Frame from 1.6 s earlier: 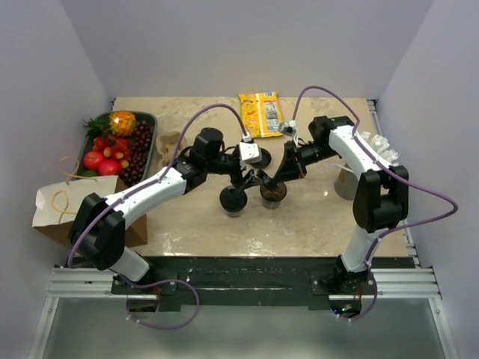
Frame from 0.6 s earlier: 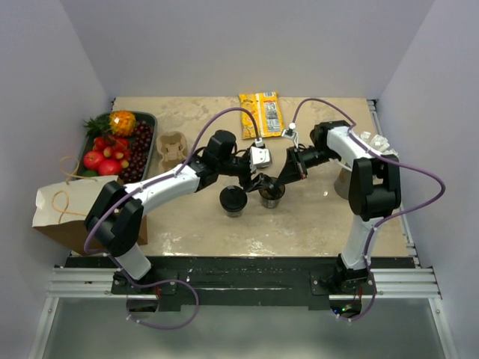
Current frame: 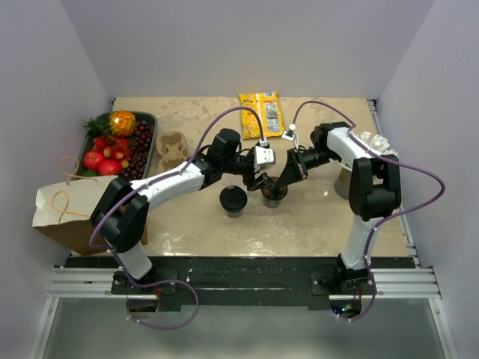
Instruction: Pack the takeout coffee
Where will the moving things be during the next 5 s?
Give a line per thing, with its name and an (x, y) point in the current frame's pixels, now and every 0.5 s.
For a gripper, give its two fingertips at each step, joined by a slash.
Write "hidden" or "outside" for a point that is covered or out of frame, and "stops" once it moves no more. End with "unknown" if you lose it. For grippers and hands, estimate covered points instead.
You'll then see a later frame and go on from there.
robot's left gripper: (271, 166)/(273, 185) (271, 165)/(272, 185) (274, 169)/(274, 189) (276, 169)/(276, 189) (279, 168)/(280, 187) (281, 167)/(282, 186) (282, 169)/(283, 188) (281, 170)/(283, 189) (281, 172)/(282, 190) (280, 174)/(281, 192) (277, 180)/(277, 196)
robot's right gripper: (276, 185)/(276, 185) (277, 183)/(277, 183) (283, 180)/(283, 180) (285, 181)/(285, 181) (286, 182)/(287, 182) (288, 180)/(289, 181) (288, 182)/(290, 182) (288, 182)/(290, 182) (288, 182)/(290, 182) (287, 180)/(289, 180) (283, 178)/(285, 179)

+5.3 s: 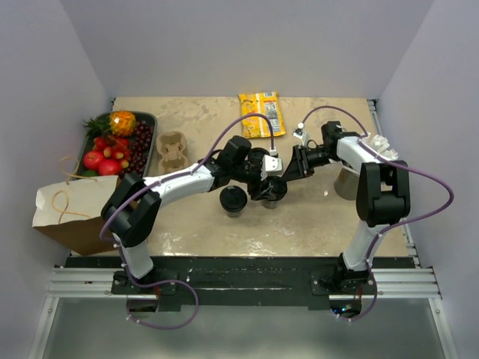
robot's left gripper: (275, 182)/(276, 198) (272, 186)/(272, 201) (270, 188)/(270, 203) (270, 192)/(270, 206) (272, 194)/(272, 208) (273, 196)/(273, 210) (275, 197)/(274, 210) (270, 179)/(272, 192) (256, 166)/(261, 177) (257, 179)/(262, 187) (255, 182)/(261, 189)

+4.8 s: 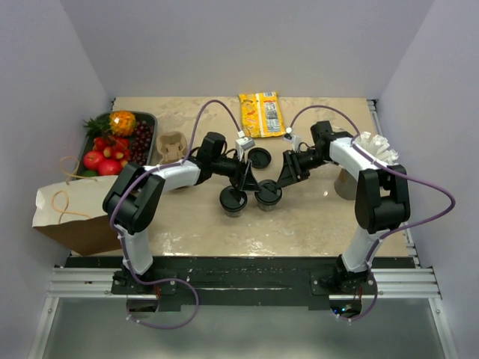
robot's left gripper: (255, 182)/(261, 189) (256, 183)/(261, 189) (257, 183)/(262, 188) (259, 178)/(265, 182) (259, 179)/(266, 180) (259, 180)/(266, 180) (258, 179)/(265, 182) (254, 176)/(259, 180) (251, 182)/(257, 186) stops
robot's right gripper: (277, 186)/(281, 186) (277, 189)/(280, 188) (276, 189)/(280, 189) (275, 189)/(280, 189) (274, 189)/(278, 189) (274, 189)/(278, 189) (272, 187)/(278, 187) (269, 179)/(275, 178) (267, 181)/(272, 181) (267, 183)/(273, 183) (265, 189)/(272, 188)

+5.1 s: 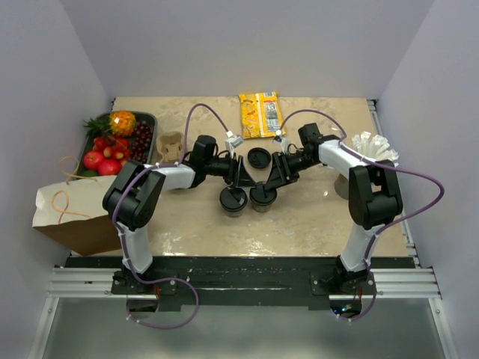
dark printed coffee cup: (263, 198) (275, 206) (286, 216) (296, 238) (303, 255) stops
black cup lid: (263, 194) (270, 202) (274, 210) (266, 217) (260, 222) (260, 222) (260, 222) (260, 222) (260, 222) hidden hidden
robot's left gripper: (251, 182)/(256, 186) (251, 181)/(257, 185) (247, 185)/(254, 189) (248, 183)/(255, 188) (254, 162)/(261, 169) (227, 135)/(238, 145) (203, 140)/(214, 153) (217, 161)/(223, 178) (277, 225)/(268, 244) (293, 238)/(284, 250) (297, 245)/(293, 250)
robot's right gripper: (265, 188)/(272, 188) (264, 191)/(275, 188) (260, 198)/(271, 192) (262, 195)/(274, 186) (281, 194)/(286, 171) (287, 225)/(281, 202) (281, 258)/(265, 243) (289, 239)/(284, 223) (330, 161)/(351, 144) (338, 166)/(363, 152) (340, 170)/(365, 157)

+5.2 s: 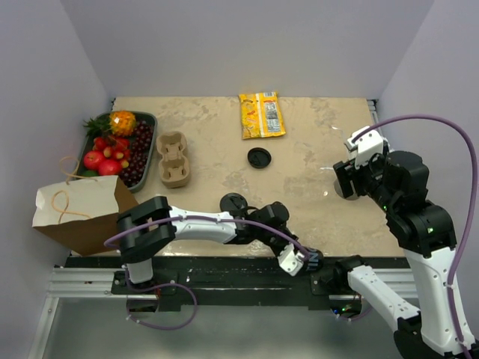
dark printed coffee cup: (305, 259) (308, 254) (281, 190) (223, 150) (221, 161) (223, 161) (228, 161) stops
robot's left gripper: (300, 246)/(298, 248) (302, 242)/(302, 242) (280, 162)/(280, 162) (208, 143)/(208, 143) (211, 155)/(211, 155) (215, 148)/(217, 150) (219, 144)/(223, 146) (214, 126)/(220, 132) (171, 104)/(181, 113) (163, 114)/(175, 124) (164, 114)/(175, 124)
robot's right gripper: (340, 172)/(365, 160) (341, 172)/(366, 161) (325, 155)/(348, 143) (296, 154)/(309, 137) (281, 163)/(291, 146) (280, 168)/(289, 151) (278, 171)/(288, 154) (279, 220)/(275, 196) (274, 241)/(264, 224) (274, 238)/(268, 228) (271, 232)/(271, 232)

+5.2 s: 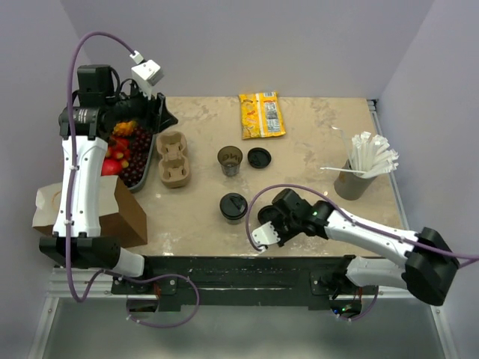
black cup lid: (270, 217) (263, 173) (260, 156) (260, 156) (260, 156) (260, 156) (260, 156) (261, 155) stops
dark coffee cup with black lid: (234, 208) (234, 208) (234, 208) (234, 208) (234, 208) (234, 208) (235, 208) (244, 203) (263, 189) (277, 176) (278, 178)
robot's left gripper: (167, 109)/(178, 119) (169, 102)/(182, 112) (171, 97)/(184, 107) (201, 157)/(208, 174) (115, 116)/(135, 130) (192, 181)/(199, 198) (213, 205)/(220, 225) (231, 208)/(238, 227) (256, 185)/(267, 200) (267, 177)/(278, 188) (268, 179)/(279, 191)
robot's right gripper: (277, 228)/(277, 228) (262, 167)/(262, 167) (262, 170)/(262, 154) (256, 161)/(265, 137) (245, 168)/(255, 147) (244, 186)/(252, 167) (259, 206)/(271, 191) (268, 185)/(283, 173) (283, 160)/(302, 151) (288, 155)/(308, 145) (281, 169)/(299, 164)

